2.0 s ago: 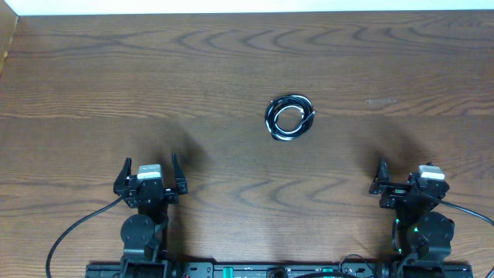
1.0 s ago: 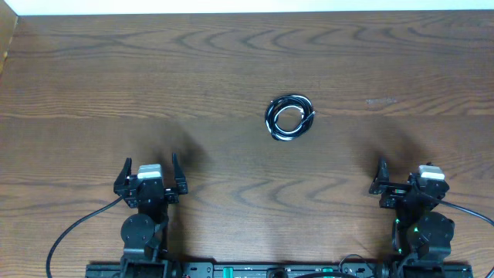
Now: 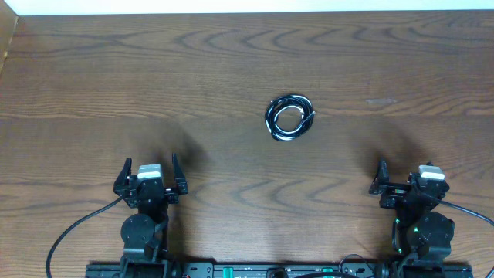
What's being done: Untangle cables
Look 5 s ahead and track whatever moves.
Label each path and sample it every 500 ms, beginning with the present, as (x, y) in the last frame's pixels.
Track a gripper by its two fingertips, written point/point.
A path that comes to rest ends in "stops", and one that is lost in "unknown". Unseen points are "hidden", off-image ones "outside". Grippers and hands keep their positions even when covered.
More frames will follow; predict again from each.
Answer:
robot's left gripper: (132, 159)/(174, 156) (132, 159)/(174, 156) (132, 159)/(174, 156) (132, 159)/(174, 156) (132, 159)/(174, 156) (132, 159)/(174, 156) (132, 159)/(174, 156) (132, 159)/(174, 156) (132, 159)/(174, 156) (125, 165)/(171, 163) (103, 176)/(157, 176)

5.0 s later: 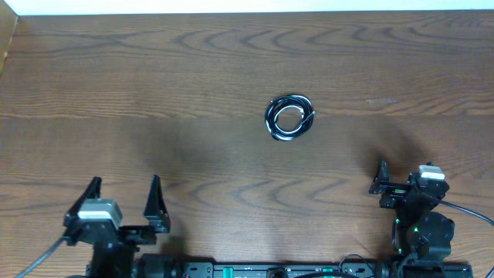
robot's left gripper: (103, 176)/(157, 176) (102, 129)/(158, 129) (124, 111)/(174, 111) (124, 113)/(174, 114) (128, 115)/(177, 118) (137, 119)/(185, 124) (148, 121)/(194, 129) (153, 119)/(198, 126) (197, 111)/(217, 117) (223, 98)/(259, 113) (245, 92)/(276, 108)
robot's right gripper: (380, 159)/(424, 163) (380, 159)/(424, 163) (380, 159)/(424, 163) (380, 158)/(424, 162) (378, 175)/(423, 176) (415, 185)/(471, 189) (406, 122)/(463, 121) (378, 96)/(424, 91) (386, 99)/(420, 94) (380, 104)/(427, 99) (380, 101)/(427, 98)

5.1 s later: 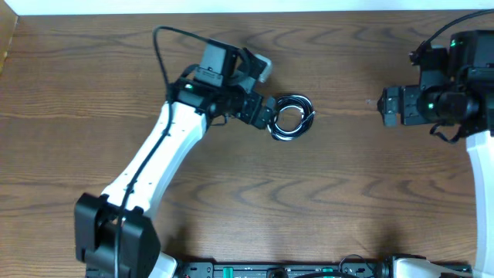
black cable: (289, 117) (289, 117) (289, 117) (289, 117) (289, 117) (289, 117) (294, 115) (303, 101) (304, 98) (309, 105) (297, 111)
white cable: (289, 117) (289, 117) (289, 117) (289, 117) (289, 117) (289, 117) (294, 114) (302, 97) (305, 94) (308, 102) (298, 107)
robot's left gripper: (250, 93)/(279, 112) (262, 90)/(287, 111) (261, 100)/(285, 114) (265, 103)/(280, 111) (265, 103)/(279, 110) (267, 106)/(278, 111) (275, 112)/(276, 113) (284, 87)/(286, 88) (283, 91)/(284, 91) (290, 96)/(291, 97) (278, 100)/(279, 101)
robot's right gripper: (377, 105)/(423, 101) (363, 124)/(403, 122) (364, 130)/(404, 129) (363, 132)/(404, 131) (363, 132)/(404, 131) (363, 132)/(404, 131) (363, 133)/(404, 131) (348, 129)/(383, 128) (341, 123)/(365, 122) (329, 105)/(348, 104) (326, 94)/(342, 87)

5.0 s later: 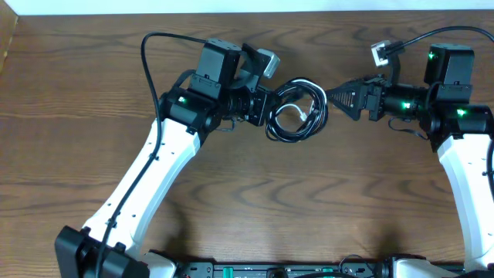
black cable: (297, 111) (295, 113) (308, 114) (321, 116) (324, 127) (332, 134) (340, 141) (346, 147) (346, 147) (345, 147) (341, 147)
white cable: (298, 107) (294, 112) (304, 114) (322, 117) (331, 136) (337, 141) (342, 146) (346, 150) (346, 150) (345, 150) (341, 149)
robot's left gripper: (278, 100)/(279, 101) (276, 102)/(278, 103) (294, 101)/(295, 101) (308, 104)/(309, 105) (276, 87)/(277, 88) (279, 91)/(279, 91) (235, 69)/(236, 70) (185, 61)/(186, 61) (186, 80)/(196, 84) (189, 91)/(199, 95) (194, 107)/(204, 109)
robot's right gripper: (326, 94)/(342, 87) (326, 97)/(342, 92) (325, 106)/(352, 104) (330, 118)/(364, 121) (354, 127)/(390, 136) (348, 128)/(381, 135) (375, 133)/(412, 147) (390, 135)/(426, 152) (360, 125)/(395, 133) (358, 128)/(380, 133) (367, 132)/(367, 132)

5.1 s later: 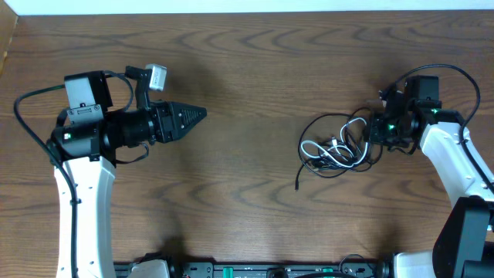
black cable: (340, 147) (325, 137) (330, 128) (329, 130) (328, 131) (329, 136) (332, 145) (348, 145) (358, 145) (333, 134) (329, 140)
white cable: (340, 149) (323, 140) (337, 127) (334, 129) (332, 130) (334, 133) (338, 137) (350, 144) (370, 147) (349, 140) (332, 138)
robot's left gripper: (195, 110)/(204, 112) (243, 131)/(252, 142) (276, 137)/(287, 154) (297, 135)/(306, 156) (308, 144)/(314, 167) (311, 159)/(312, 160) (285, 141)/(285, 142) (199, 105)/(200, 106) (183, 105)/(191, 112) (229, 119)/(236, 129) (252, 132)/(257, 142)
robot's right gripper: (364, 132)/(364, 132) (349, 112)/(349, 112) (351, 101)/(351, 101) (346, 104)/(346, 104) (342, 105)/(342, 105) (342, 106)/(342, 106) (373, 121)/(373, 121) (433, 130)/(433, 130) (420, 121)/(420, 121) (339, 79)/(339, 79) (345, 89)/(345, 89)

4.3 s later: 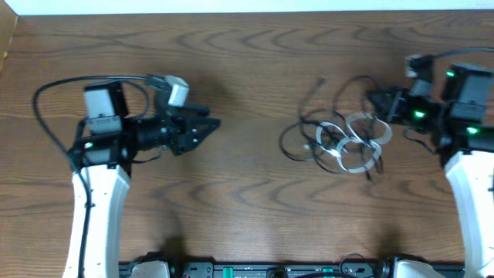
black cable: (334, 132) (330, 137) (326, 143) (321, 146) (315, 145) (312, 145) (314, 148) (312, 126) (309, 97) (351, 83) (351, 100)
white cable: (355, 141) (339, 139) (322, 137) (313, 136) (313, 136) (313, 136) (312, 137) (307, 121) (301, 100) (337, 84) (338, 114)
robot's left gripper: (210, 112)/(219, 123) (245, 129)/(250, 138) (265, 133)/(270, 145) (270, 126)/(281, 136) (248, 121)/(261, 127) (243, 124)/(257, 130) (242, 126)/(256, 131) (242, 127)/(256, 133) (242, 129)/(256, 135) (252, 126)/(266, 133) (290, 121)/(299, 133)
robot's right gripper: (366, 93)/(366, 93) (337, 76)/(337, 76) (364, 110)/(364, 110) (380, 120)/(415, 131) (349, 97)/(388, 92) (311, 134)/(341, 123) (323, 149)/(348, 144) (329, 161)/(337, 160) (307, 105)/(307, 105) (345, 39)/(345, 39) (340, 46)/(340, 46)

